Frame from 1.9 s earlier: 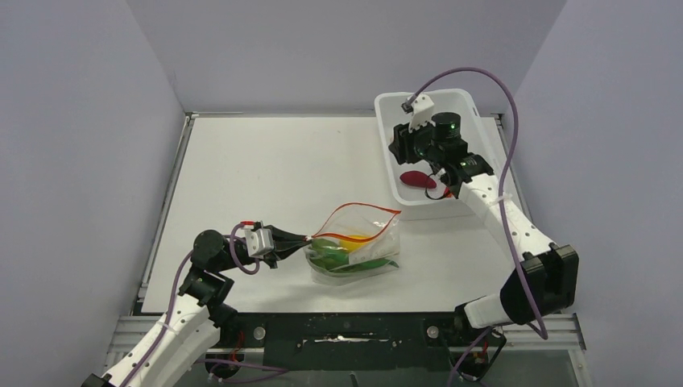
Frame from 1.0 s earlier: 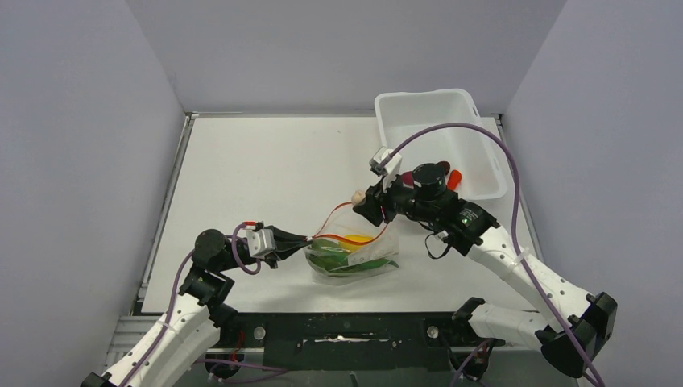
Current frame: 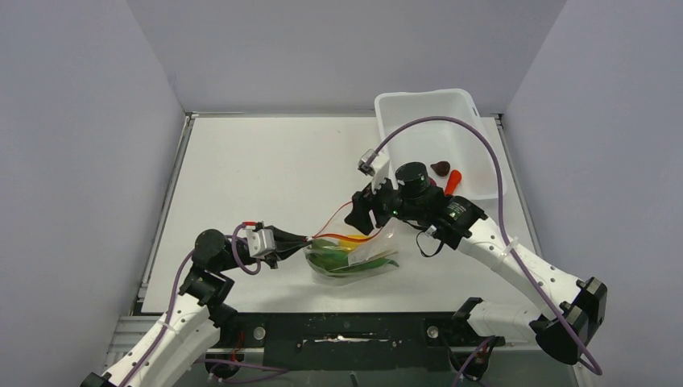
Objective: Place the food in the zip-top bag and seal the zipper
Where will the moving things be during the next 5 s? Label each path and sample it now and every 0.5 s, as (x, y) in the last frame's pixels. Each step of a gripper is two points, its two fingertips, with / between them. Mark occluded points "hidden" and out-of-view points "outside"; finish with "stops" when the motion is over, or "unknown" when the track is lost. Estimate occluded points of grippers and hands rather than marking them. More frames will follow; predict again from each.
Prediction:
dark brown fig: (441, 168) hidden (441, 168) (441, 168) (441, 168) (441, 168) (439, 167) (437, 162) (423, 147) (387, 157) (357, 188)
yellow toy food: (356, 243) (353, 241) (375, 238) (363, 236) (356, 233) (356, 233) (354, 232) (352, 231) (347, 229) (342, 232) (349, 235)
green leafy vegetable: (328, 254) (328, 254) (345, 262) (339, 253) (336, 245) (336, 243) (333, 241) (330, 239) (324, 238) (322, 245) (325, 245)
long green chili pepper: (363, 266) (363, 264) (363, 249) (365, 253) (364, 256) (363, 256) (360, 255) (356, 254) (352, 254) (356, 254) (357, 258)
robot's left gripper: (313, 240)/(313, 240) (313, 237)/(313, 237) (318, 229)/(318, 229) (321, 220)/(321, 220) (324, 215)/(324, 215) (325, 215)/(325, 215) (325, 215)/(325, 215) (323, 209)/(323, 209) (316, 210)/(316, 210) (313, 224)/(313, 224) (314, 226)/(314, 226)
robot's right gripper: (345, 219)/(358, 205) (381, 163)/(402, 159) (435, 139)/(456, 143) (448, 148)/(467, 152) (436, 160)/(456, 160) (431, 167)/(450, 165) (430, 169)/(445, 166) (429, 165)/(441, 163) (427, 142)/(440, 139) (388, 158)/(400, 151) (353, 195)/(358, 181)

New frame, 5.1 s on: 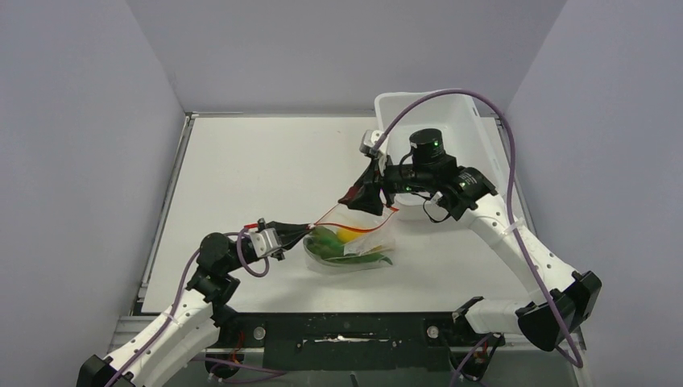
dark brown fig: (351, 195) (349, 213) (343, 231) stops
robot's right gripper: (349, 204)/(352, 190) (349, 221)/(351, 206) (344, 229)/(349, 207) (350, 198)/(362, 176) (401, 146)/(425, 139) (445, 159)/(464, 159) (446, 165)/(464, 166) (446, 166)/(463, 168) (444, 177)/(461, 177) (446, 174)/(455, 174) (445, 167)/(454, 167)

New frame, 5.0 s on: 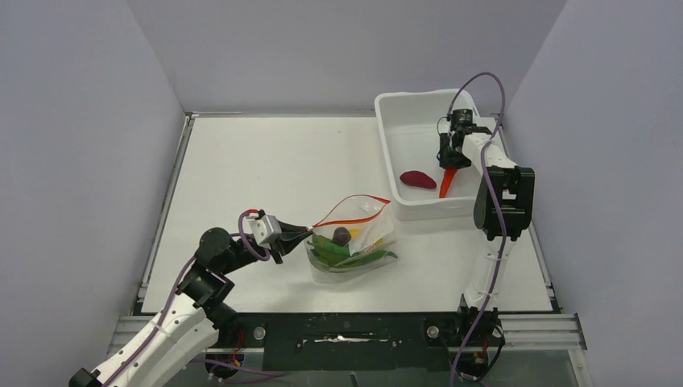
dark brown fig: (341, 235) (341, 233) (340, 233) (334, 234) (330, 235) (330, 235) (332, 237) (329, 239) stops
orange carrot: (447, 181) (447, 163) (445, 154) (428, 150) (396, 159) (370, 181) (360, 200) (357, 216) (356, 226) (356, 229) (356, 233)
long green chili pepper: (363, 259) (359, 258) (355, 260) (349, 262) (351, 261) (351, 261) (351, 263) (347, 265) stops
robot's right gripper: (445, 167)/(454, 167) (448, 139)/(458, 139) (447, 128)/(457, 127) (430, 124)/(440, 123) (396, 134)/(405, 129) (359, 167)/(365, 158) (347, 190)/(351, 178) (342, 217)/(343, 205) (342, 226)/(343, 215) (341, 230)/(341, 218) (339, 236)/(339, 223)

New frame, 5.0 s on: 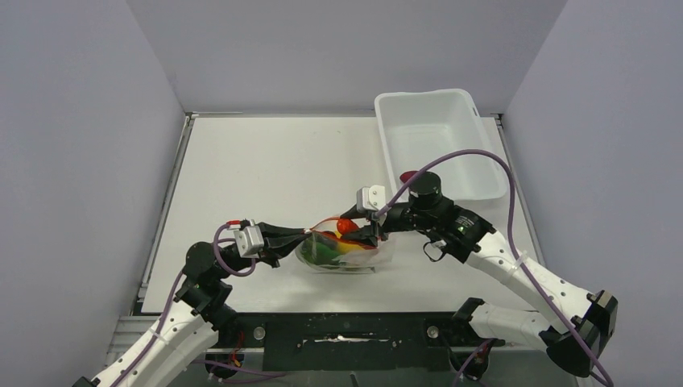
green leafy vegetable: (319, 251) (318, 253) (320, 257) (322, 262) stops
long green chili pepper: (345, 267) (345, 267) (346, 268) (351, 266) (355, 265) (356, 263) stops
robot's right gripper: (339, 236)/(339, 223) (336, 247)/(335, 224) (336, 215)/(345, 192) (382, 160)/(404, 151) (409, 160)/(428, 157) (416, 151)/(434, 153) (412, 164)/(432, 171) (411, 162)/(425, 179) (414, 156)/(424, 173) (415, 148)/(428, 164) (418, 154)/(440, 153)

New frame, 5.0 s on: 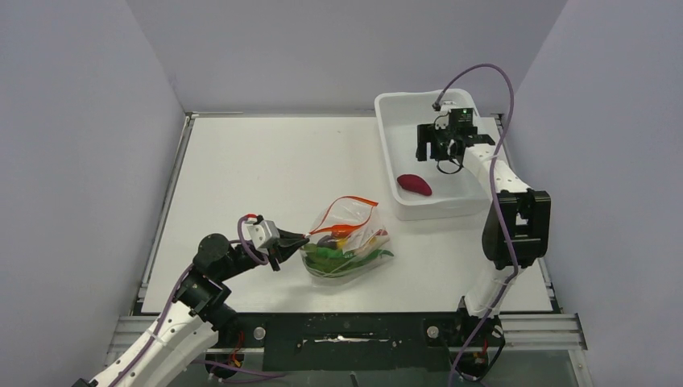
purple sweet potato: (414, 185) (417, 179) (417, 181) (417, 176) (423, 174) (435, 167) (421, 149) (380, 163) (363, 191) (357, 212) (354, 223)
robot's right gripper: (418, 155)/(440, 154) (410, 174)/(424, 166) (405, 180)/(419, 168) (408, 175)/(417, 168) (414, 172)/(425, 165) (425, 162)/(438, 157) (415, 152)/(429, 146) (375, 170)/(385, 158) (360, 202)/(366, 186) (354, 223)/(356, 205) (352, 235)/(353, 218)

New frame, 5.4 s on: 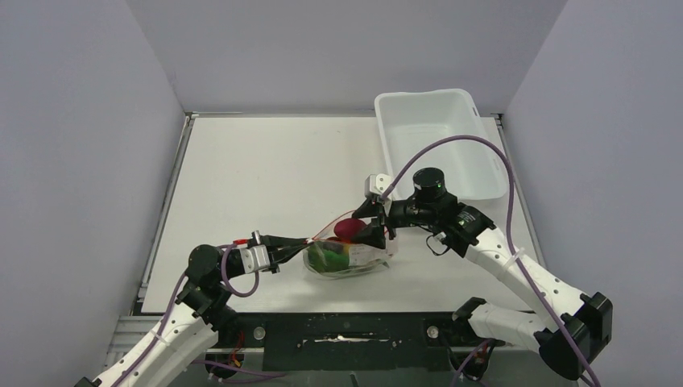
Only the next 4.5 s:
purple sweet potato: (351, 230) (354, 249) stops
robot's right gripper: (349, 238)/(350, 221) (349, 240)/(351, 215) (339, 244)/(339, 228) (319, 249)/(319, 233) (310, 252)/(308, 236) (307, 251)/(306, 242) (306, 248)/(306, 246) (318, 242)/(318, 240) (334, 235)/(334, 233) (350, 234)/(350, 232)

